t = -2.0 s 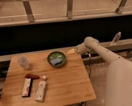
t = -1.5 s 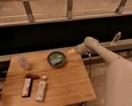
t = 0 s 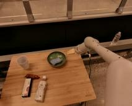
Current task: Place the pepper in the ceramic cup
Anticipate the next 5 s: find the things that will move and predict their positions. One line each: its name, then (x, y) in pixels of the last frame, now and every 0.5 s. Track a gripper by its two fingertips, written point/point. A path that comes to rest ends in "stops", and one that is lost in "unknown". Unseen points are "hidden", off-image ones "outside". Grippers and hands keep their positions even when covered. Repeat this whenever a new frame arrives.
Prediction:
robot's right gripper: (66, 55)/(75, 55) (61, 52)/(70, 48) (52, 54)/(59, 46) (53, 54)/(60, 47) (50, 59)/(54, 51) (43, 58)/(46, 49) (40, 61)/(42, 49) (40, 61)/(42, 50) (34, 65)/(35, 54) (32, 67)/(33, 55) (32, 68)/(33, 57)

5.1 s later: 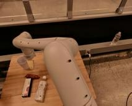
dark red pepper: (32, 77) (32, 77) (32, 77) (32, 77) (32, 77) (32, 77) (32, 77) (32, 77) (32, 78) (32, 77) (35, 74)
black and white rectangular box: (27, 88) (27, 88) (27, 88) (27, 88) (27, 88) (27, 88) (27, 88) (27, 88) (26, 90) (25, 92) (24, 92)
robot's right gripper: (32, 70)/(33, 58) (29, 79)/(30, 68) (29, 83)/(30, 72) (28, 83)/(30, 71) (31, 85)/(32, 73) (35, 86)/(37, 74) (33, 85)/(35, 73) (31, 85)/(33, 74) (31, 82)/(32, 78) (31, 80)/(32, 79) (34, 75)/(34, 74)

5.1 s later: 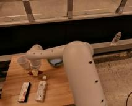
dark red pepper: (35, 73) (36, 67) (36, 61) (35, 55) (31, 52) (30, 51) (25, 53) (18, 55) (18, 57) (18, 58) (18, 59)
robot's right gripper: (35, 74)/(35, 73) (39, 71)/(39, 70) (38, 64)/(39, 64) (35, 57)/(35, 56) (30, 53)/(30, 52) (30, 53)/(30, 52) (23, 53)/(23, 53) (18, 56)/(18, 55) (18, 59)/(18, 58) (18, 62)/(17, 56) (19, 65)/(17, 53)

